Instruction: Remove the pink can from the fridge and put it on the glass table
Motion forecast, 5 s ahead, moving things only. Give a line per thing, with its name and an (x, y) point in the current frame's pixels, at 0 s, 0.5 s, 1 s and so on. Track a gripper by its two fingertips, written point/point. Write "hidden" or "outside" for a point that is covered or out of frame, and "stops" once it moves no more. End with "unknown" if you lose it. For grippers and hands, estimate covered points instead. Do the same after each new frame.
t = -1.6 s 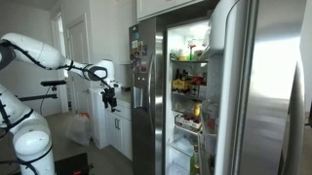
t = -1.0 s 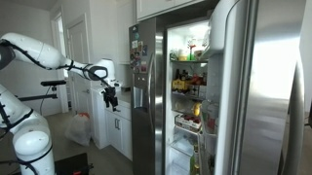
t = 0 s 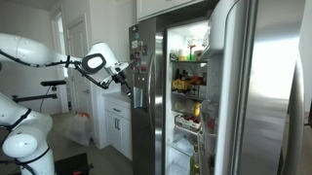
gripper: (133, 97)/(131, 93) (138, 94)/(139, 90) (148, 92)/(149, 87) (165, 89)/(166, 83) (182, 91)/(181, 86) (192, 97)/(190, 92) (198, 102)/(194, 97) (203, 103)/(199, 98) (207, 104)/(202, 99) (212, 107)/(208, 103) (215, 111)/(210, 106)

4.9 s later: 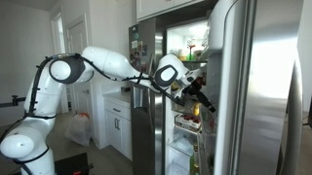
pink and white can: (214, 118) (214, 118) (214, 118) (214, 118) (215, 116) (215, 112) (213, 107) (208, 103) (202, 102) (192, 105) (182, 110)
gripper: (215, 111)/(210, 106) (217, 113)/(212, 108) (219, 112)/(214, 107) (220, 111)/(216, 108) (220, 111)/(216, 108) (219, 107)/(215, 104) (215, 99)/(211, 96) (211, 97)/(208, 95) (203, 96)/(201, 93) (191, 95)/(190, 92) (179, 102)/(181, 98)

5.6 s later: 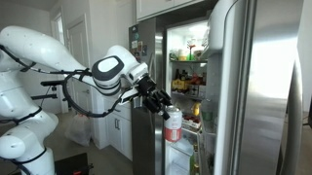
pink and white can: (173, 124) (166, 141) (156, 163) (144, 173) hidden hidden hidden hidden hidden hidden hidden
gripper: (169, 117)/(175, 111) (161, 134)/(170, 125) (148, 157)/(163, 145) outside/(153, 168) outside outside outside outside outside outside outside

